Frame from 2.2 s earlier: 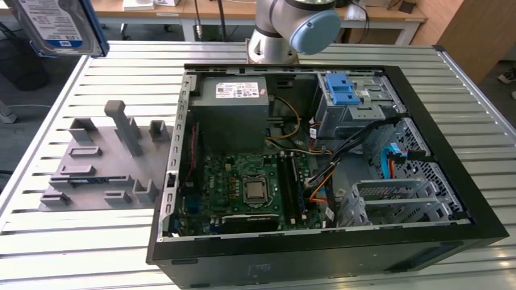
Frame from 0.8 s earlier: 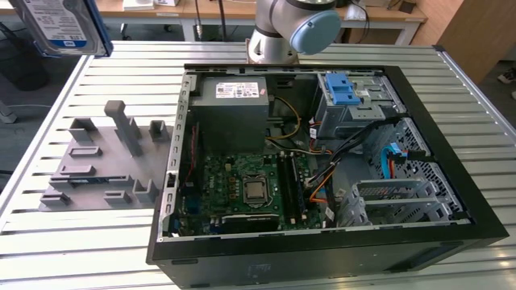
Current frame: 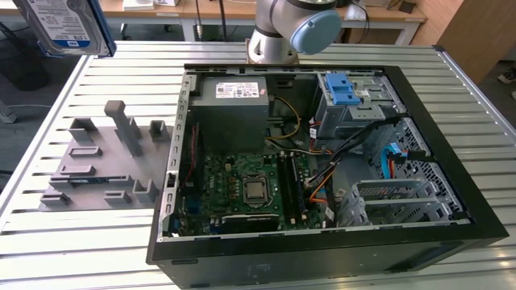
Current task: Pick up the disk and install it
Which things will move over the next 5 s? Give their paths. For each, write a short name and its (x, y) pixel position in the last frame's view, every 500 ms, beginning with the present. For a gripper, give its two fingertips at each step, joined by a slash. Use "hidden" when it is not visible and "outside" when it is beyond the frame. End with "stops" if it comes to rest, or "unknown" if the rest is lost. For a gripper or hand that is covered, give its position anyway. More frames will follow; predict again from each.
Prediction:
hard disk in blue caddy: (61, 10) (64, 10) (66, 10) (68, 10) (70, 10) (72, 10) (73, 11) (74, 11) (76, 12) (78, 14) (81, 16)

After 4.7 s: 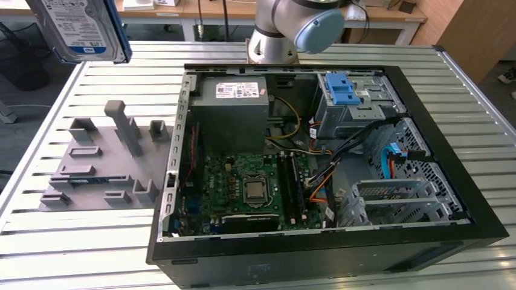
hard disk in blue caddy: (79, 15) (83, 17) (86, 18) (89, 18) (91, 19) (93, 19) (94, 19) (95, 19) stops

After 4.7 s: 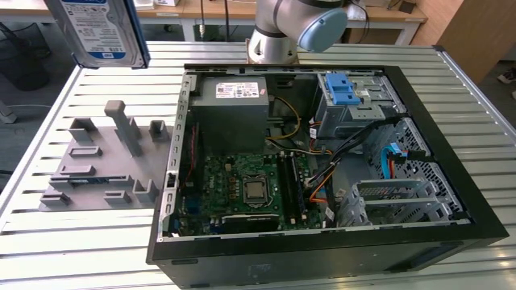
hard disk in blue caddy: (98, 19) (100, 19) (101, 19) (103, 20) (104, 20) (107, 20) (109, 20) (112, 20) (114, 20) (118, 20) (121, 20)

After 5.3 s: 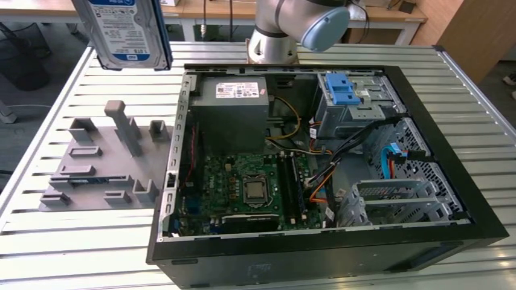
hard disk in blue caddy: (123, 20) (126, 21) (129, 21) (132, 22) (135, 22) (138, 23) (140, 24) (143, 26) (145, 27) (147, 27) (149, 28)
robot gripper: outside outside outside outside outside outside (101, 3)/(105, 0) (103, 4)/(107, 1) (106, 5)/(110, 1) (109, 6)/(113, 2) (112, 7)/(116, 3)

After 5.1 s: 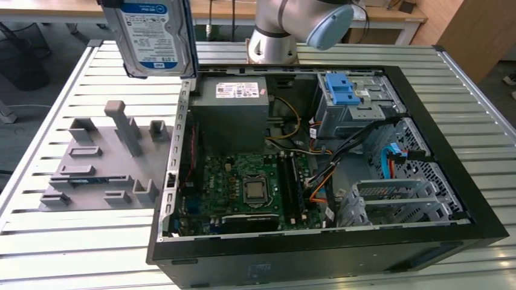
hard disk in blue caddy: (150, 28) (152, 30) (154, 31) (156, 32) (159, 34) (165, 36) (171, 37) (176, 39) (182, 41) (187, 43) (193, 45)
robot gripper: (112, 7)/(116, 3) (115, 8)/(119, 4) (117, 10)/(121, 6) (118, 12)/(122, 7) (121, 14)/(125, 9) (128, 16)/(132, 11) (135, 18)/(139, 13) (141, 20)/(145, 15) (147, 22)/(150, 17) (153, 24)/(156, 19) (159, 27)/(162, 21)

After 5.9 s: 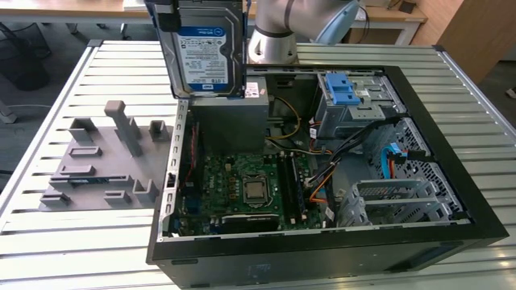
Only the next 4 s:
hard disk in blue caddy: (203, 48) (208, 50) (213, 52) (218, 54) (222, 55) (228, 58) (233, 61) (238, 63) (244, 65)
robot gripper: (170, 31)/(173, 25) (175, 33)/(178, 27) (180, 35)/(183, 30) (186, 38)/(188, 32) (191, 40)/(193, 34) (196, 42)/(198, 37) (202, 45)/(204, 39) (208, 47)/(209, 41) (214, 49)/(215, 44)

